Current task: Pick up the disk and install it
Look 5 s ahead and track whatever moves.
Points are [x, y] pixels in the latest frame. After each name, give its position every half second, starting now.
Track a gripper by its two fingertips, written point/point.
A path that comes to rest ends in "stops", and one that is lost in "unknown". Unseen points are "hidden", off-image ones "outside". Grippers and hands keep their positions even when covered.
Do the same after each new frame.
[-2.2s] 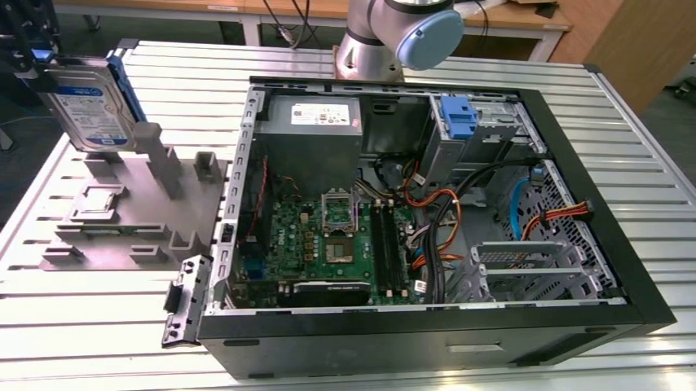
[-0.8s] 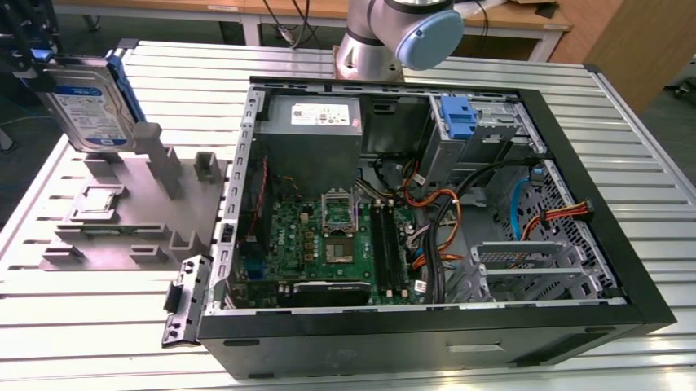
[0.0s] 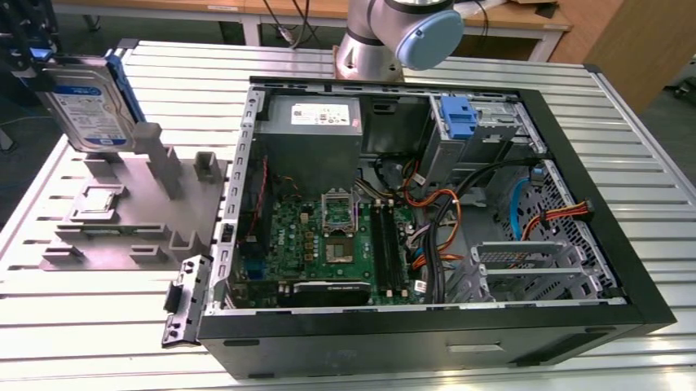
gripper: [56, 77]/[46, 90] [56, 76]/[45, 89] [55, 76]/[45, 89] [55, 75]/[44, 88] [54, 74]/[43, 87] [53, 73]/[42, 86] [51, 71]/[40, 84] [50, 69]/[39, 82] stops

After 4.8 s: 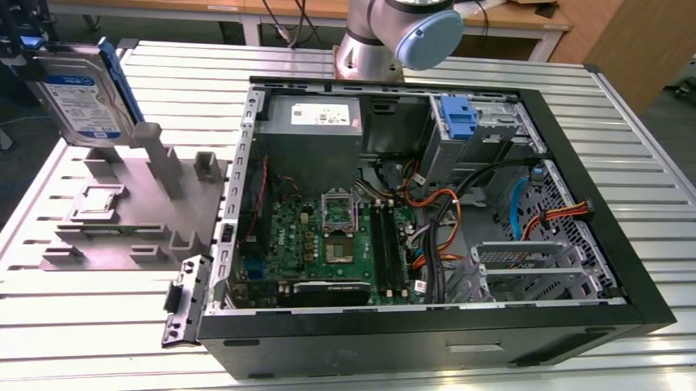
gripper: [48, 66]/[37, 79] [48, 66]/[36, 78] [47, 65]/[36, 78] [46, 64]/[35, 77] [45, 63]/[34, 76] [45, 61]/[33, 74] [44, 60]/[32, 73] [43, 59]/[31, 71] stops

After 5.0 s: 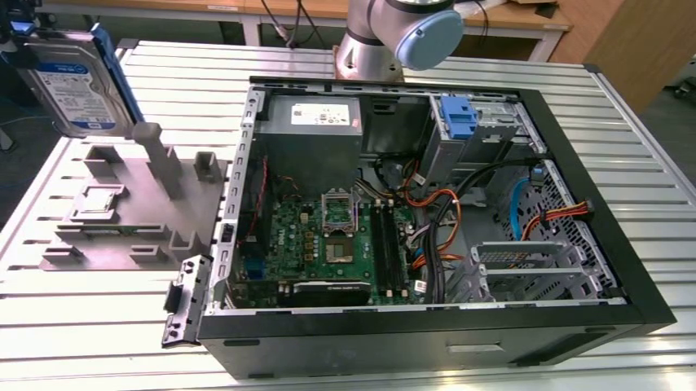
hard disk in blue caddy: [78, 83] [79, 79] [79, 76] [79, 74] [78, 72] [77, 71] [75, 67] [73, 64] [71, 59] [66, 52] [61, 43]
gripper: [41, 54]/[30, 67] [43, 48]/[32, 62] [43, 47]/[32, 61] [41, 44]/[30, 57] [40, 42]/[29, 55] [39, 41]/[28, 55] [38, 39]/[27, 52] [35, 35]/[24, 48] [31, 27]/[19, 41] [25, 18]/[13, 32] [19, 9]/[7, 23]

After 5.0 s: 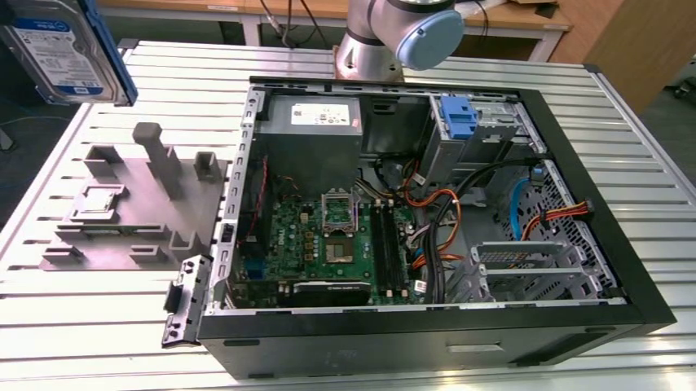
hard disk in blue caddy: [61, 43] [58, 38] [55, 33] [53, 29] [51, 26] [49, 23] [47, 20] [44, 15] [41, 10] [38, 6] [36, 2]
gripper: [19, 9]/[7, 23] [15, 3]/[2, 16] outside outside outside outside outside outside outside outside outside

